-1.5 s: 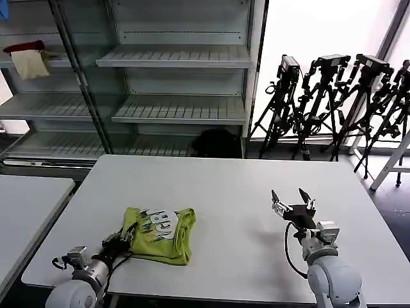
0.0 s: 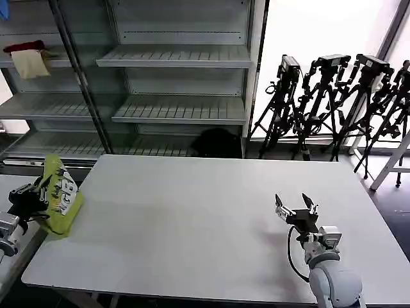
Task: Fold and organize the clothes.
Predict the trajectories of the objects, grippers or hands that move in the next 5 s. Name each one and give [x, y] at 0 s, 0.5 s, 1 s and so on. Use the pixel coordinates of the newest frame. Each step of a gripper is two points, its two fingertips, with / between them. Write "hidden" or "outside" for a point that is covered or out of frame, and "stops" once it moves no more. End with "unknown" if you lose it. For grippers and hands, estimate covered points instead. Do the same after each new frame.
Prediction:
green T-shirt: [60, 199] [96, 205] [133, 211] [147, 216] [161, 220] [160, 220] [160, 220] [171, 218] [199, 217] [204, 217] [204, 217]
robot's left gripper: [48, 176]/[48, 176] [101, 201]/[102, 201] [152, 197]/[159, 200] [175, 200]/[196, 208] [149, 195]/[171, 201] [121, 190]/[144, 193] [113, 195]/[137, 196] [111, 196]/[134, 196] [113, 196]/[136, 196] [114, 196]/[138, 196] [103, 185]/[126, 185]
robot's right gripper: [278, 191]/[301, 190] [282, 195]/[304, 195] [278, 193]/[300, 193] [268, 194]/[290, 193] [229, 204]/[249, 205] [190, 218]/[207, 219] [190, 220]/[190, 220] [198, 218]/[198, 218] [232, 207]/[232, 207] [234, 206]/[253, 206] [300, 193]/[324, 191]

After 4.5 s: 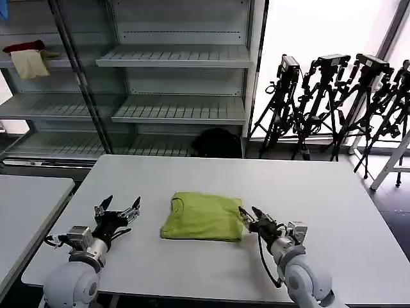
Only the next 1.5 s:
robot's left gripper: [114, 196]/[138, 196] [103, 185]/[126, 185] [83, 183]/[106, 181] [78, 184]/[100, 181]
robot's right gripper: [234, 206]/[253, 206] [300, 193]/[324, 191] [333, 190]/[359, 188] [339, 191]/[366, 189]

